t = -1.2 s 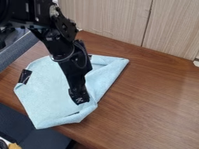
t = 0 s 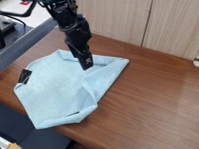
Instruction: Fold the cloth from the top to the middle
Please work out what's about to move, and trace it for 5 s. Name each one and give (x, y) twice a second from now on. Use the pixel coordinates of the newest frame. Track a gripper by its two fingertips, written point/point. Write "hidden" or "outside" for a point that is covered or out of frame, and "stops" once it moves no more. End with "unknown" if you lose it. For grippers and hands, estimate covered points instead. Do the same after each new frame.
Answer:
light blue cloth: (66, 86) (66, 86) (66, 86) (67, 84) (66, 84) (66, 85) (65, 85) (65, 87) (66, 91) stops
black robot gripper: (88, 69)/(83, 63) (80, 60)/(77, 55) (82, 61)/(79, 55) (85, 60)/(83, 57) (81, 61)/(79, 58) (75, 62)/(74, 59) (70, 63)/(69, 60) (66, 79)/(66, 76) (62, 107)/(63, 103) (63, 102)/(62, 97) (63, 100)/(62, 93)

